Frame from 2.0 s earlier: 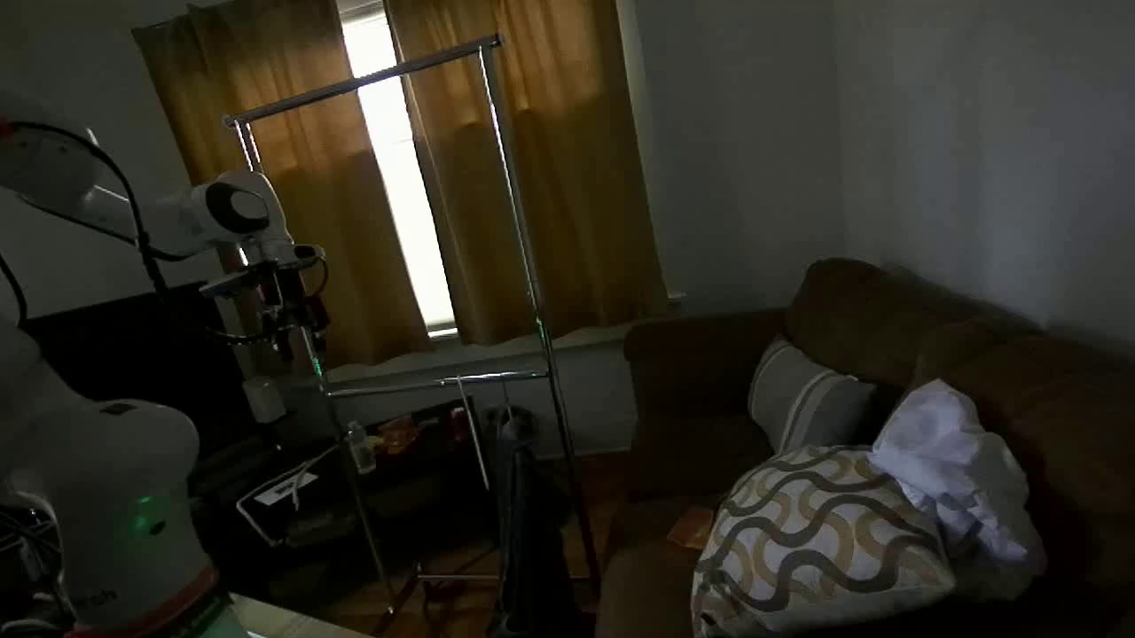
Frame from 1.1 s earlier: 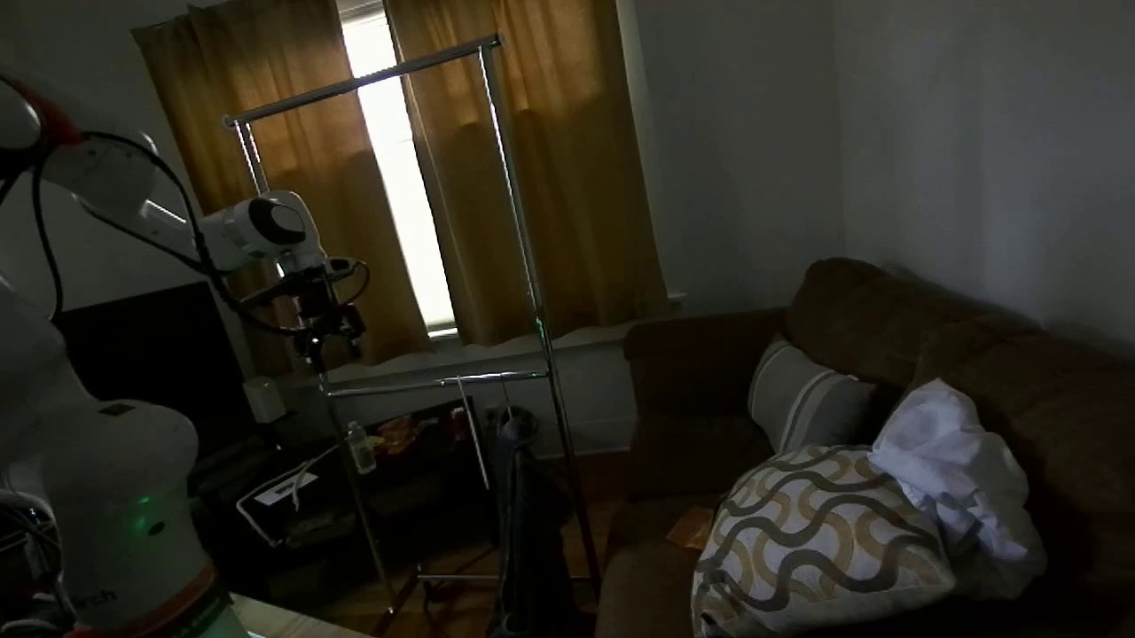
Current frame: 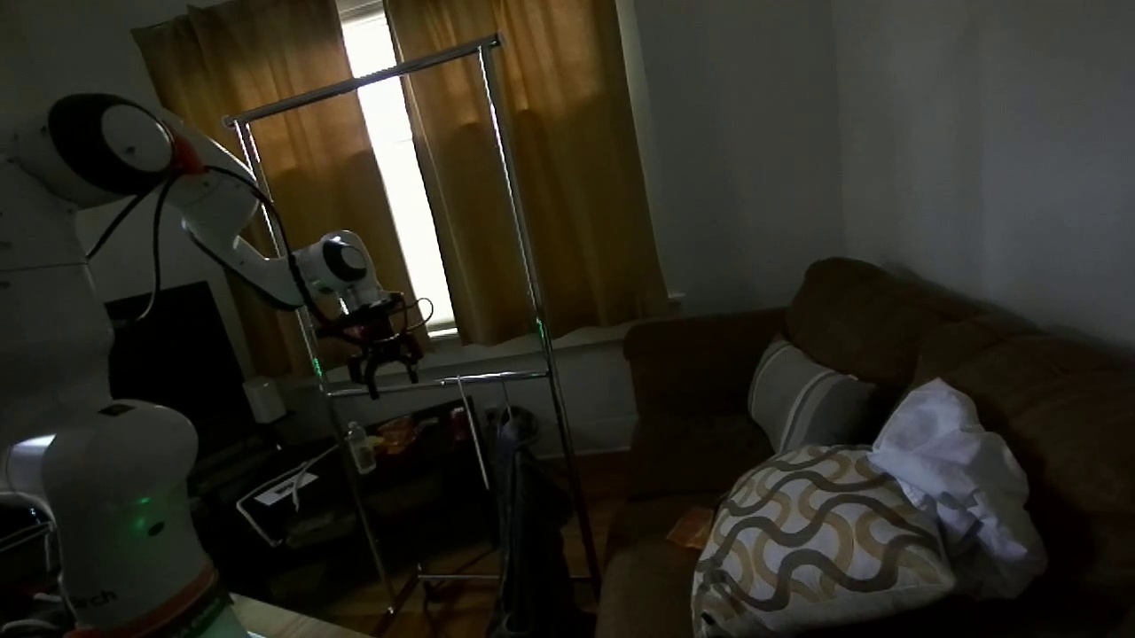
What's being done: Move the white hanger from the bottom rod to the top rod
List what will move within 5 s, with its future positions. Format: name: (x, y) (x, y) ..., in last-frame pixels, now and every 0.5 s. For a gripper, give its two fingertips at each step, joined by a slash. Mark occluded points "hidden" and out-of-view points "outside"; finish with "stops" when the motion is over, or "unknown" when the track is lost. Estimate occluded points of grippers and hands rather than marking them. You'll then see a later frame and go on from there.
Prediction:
gripper: (420, 386)/(383, 400) (460, 417)/(425, 425) (466, 422)/(432, 427) (470, 420)/(436, 425) (476, 413)/(443, 417) (479, 415)/(446, 416) (475, 425)/(454, 425) (473, 425)/(464, 425) (481, 422)/(458, 421) (476, 421)/(472, 421) (475, 418)/(472, 418)

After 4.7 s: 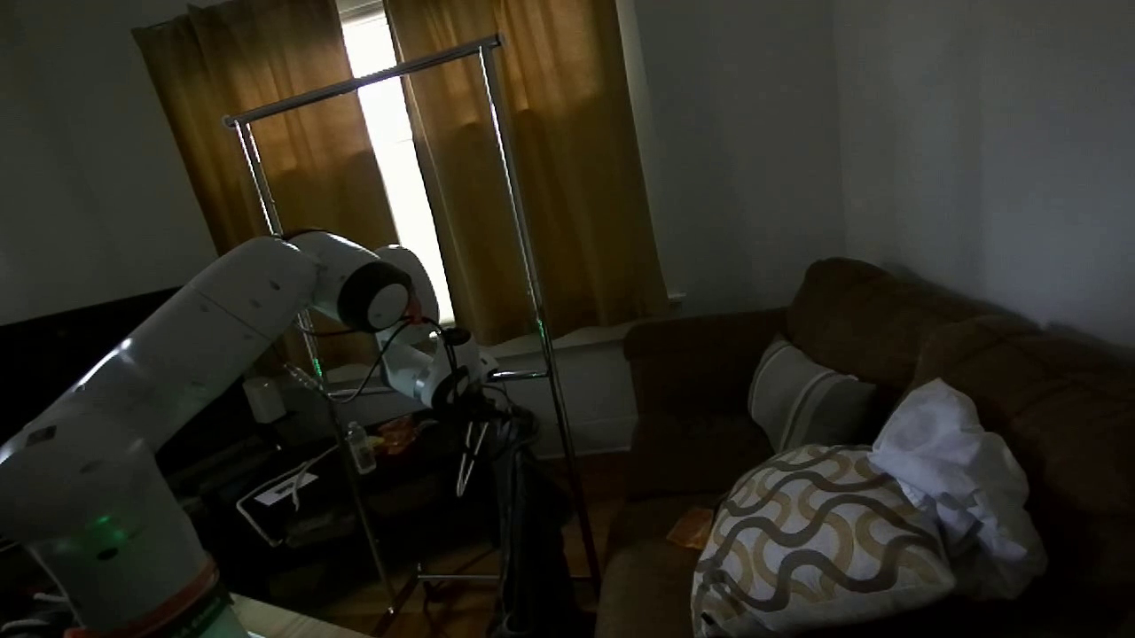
white plastic hanger: (474, 441) (468, 434) (462, 429) (448, 429) (440, 408) (433, 386) (426, 372) (414, 332) (403, 292) (403, 262) (406, 260)
gripper: (476, 421)/(473, 421) (470, 413)/(468, 413) (460, 409)/(457, 410) (443, 410)/(440, 411) (438, 398)/(435, 399) (429, 372)/(426, 373) (424, 360)/(421, 361) (406, 323)/(403, 324) (399, 283)/(396, 285) (399, 241)/(395, 243) (398, 242)/(396, 243)

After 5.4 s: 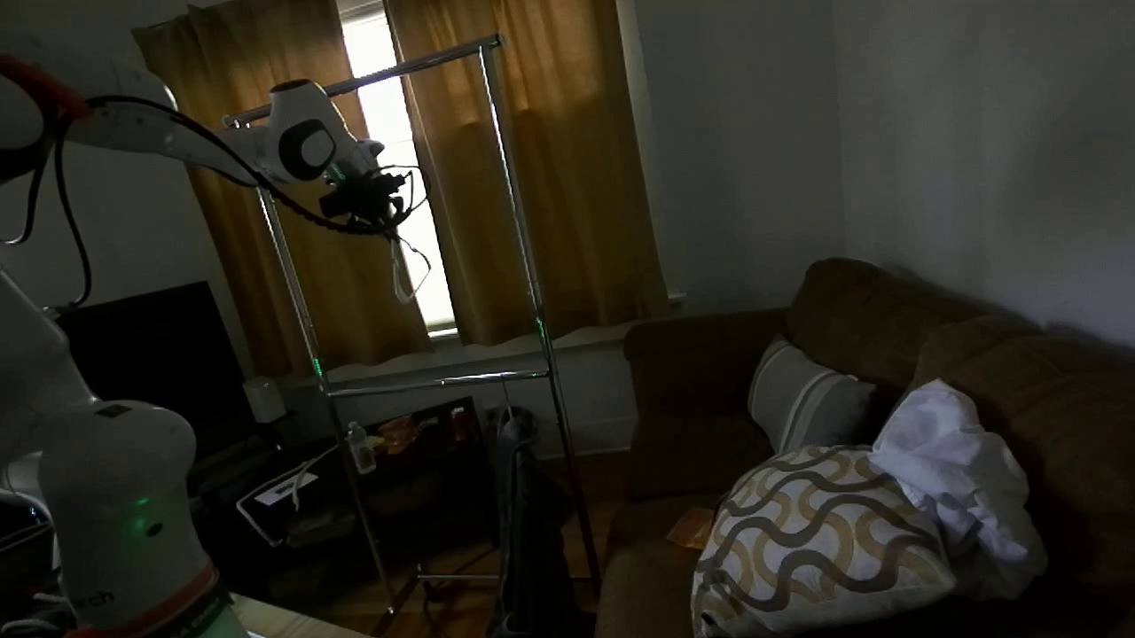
white plastic hanger: (406, 260) (399, 245) (389, 226) (383, 205) (388, 174) (395, 154) (401, 141) (405, 135) (414, 136) stops
gripper: (398, 242)/(395, 243) (391, 221)/(388, 223) (376, 202)/(374, 203) (368, 182)/(365, 182) (370, 148)/(367, 149) (375, 129)/(373, 130) (381, 118)/(379, 120) (382, 109)/(380, 111) (394, 115)/(392, 116) (400, 118)/(398, 119) (404, 117)/(402, 118)

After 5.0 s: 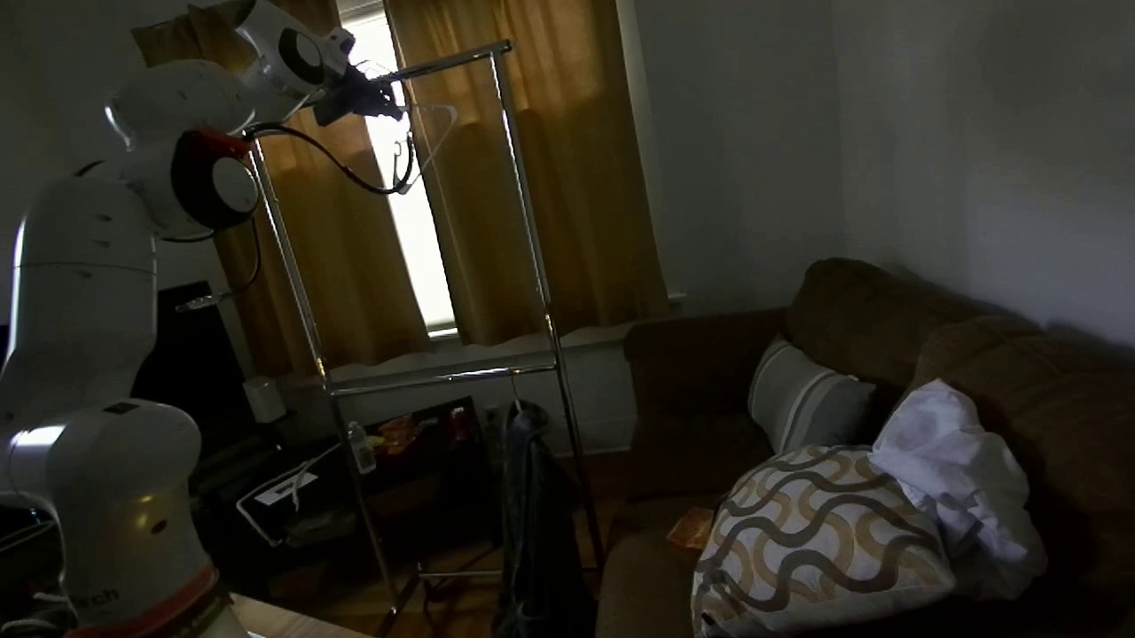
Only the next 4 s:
gripper: (404, 117)/(402, 118) (408, 113)/(406, 114) (421, 122)/(412, 127) (418, 114)/(396, 129) (416, 112)/(393, 130) (425, 134)/(401, 148) (417, 157)/(390, 168) (412, 170)/(383, 181) (397, 145)/(369, 159)

